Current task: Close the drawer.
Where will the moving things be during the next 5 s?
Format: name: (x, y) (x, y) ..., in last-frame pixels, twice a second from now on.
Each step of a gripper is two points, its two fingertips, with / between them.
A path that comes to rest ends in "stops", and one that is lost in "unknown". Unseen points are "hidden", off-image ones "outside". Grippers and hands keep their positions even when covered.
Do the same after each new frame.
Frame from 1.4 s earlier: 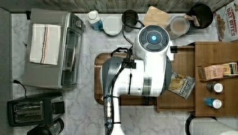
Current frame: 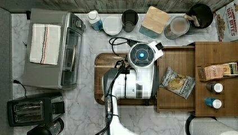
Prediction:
wooden drawer: (178, 78) (178, 78) (178, 78) (178, 78) (179, 78) (179, 78) (187, 78) (199, 78) (207, 78) stops
bag of chips: (178, 83) (178, 83) (178, 83) (178, 83) (178, 83) (179, 83) (186, 83) hidden hidden hidden hidden
gripper: (141, 64)/(138, 63) (142, 69)/(139, 68) (140, 67)/(137, 67) (139, 69)/(136, 69) (141, 73)/(138, 72) (145, 77)/(142, 77) (152, 76)/(149, 77) (166, 76)/(163, 76) (182, 75)/(179, 75) stops

